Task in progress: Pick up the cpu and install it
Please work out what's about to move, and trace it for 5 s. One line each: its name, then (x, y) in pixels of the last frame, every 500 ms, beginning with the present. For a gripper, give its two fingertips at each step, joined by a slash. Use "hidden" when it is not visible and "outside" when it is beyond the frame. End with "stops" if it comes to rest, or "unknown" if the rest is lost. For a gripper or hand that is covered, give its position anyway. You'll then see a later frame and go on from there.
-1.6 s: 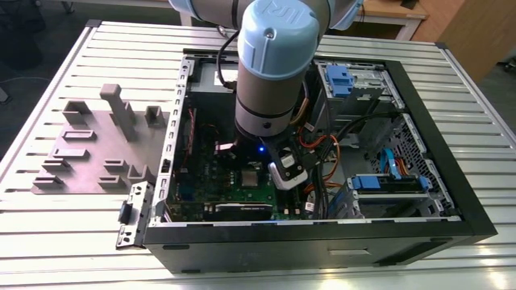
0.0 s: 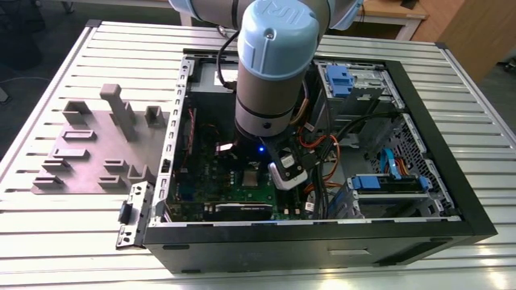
gripper: (262, 178)/(247, 179) (264, 178)/(245, 178) (265, 176)/(245, 176) (263, 176)/(247, 176) (258, 176)/(252, 176) (255, 176)/(255, 176) (255, 176)/(255, 176) (255, 176)/(255, 176) (255, 175)/(255, 175) (256, 173)/(255, 173) (256, 170)/(256, 170)

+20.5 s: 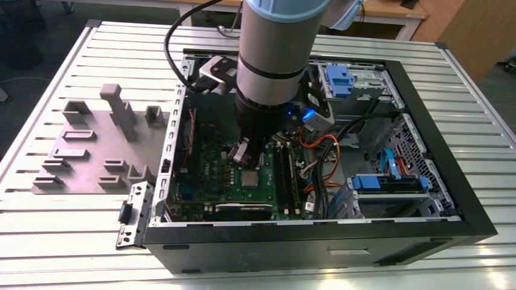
gripper: (254, 166)/(254, 166) (255, 163)/(255, 164) (254, 159)/(254, 159) (254, 160)/(254, 160) (256, 161)/(256, 161) (260, 160)/(259, 161) (262, 157)/(261, 157) (263, 156)/(263, 157) (265, 156)/(264, 156) (265, 153)/(265, 154) (267, 152)/(267, 152)

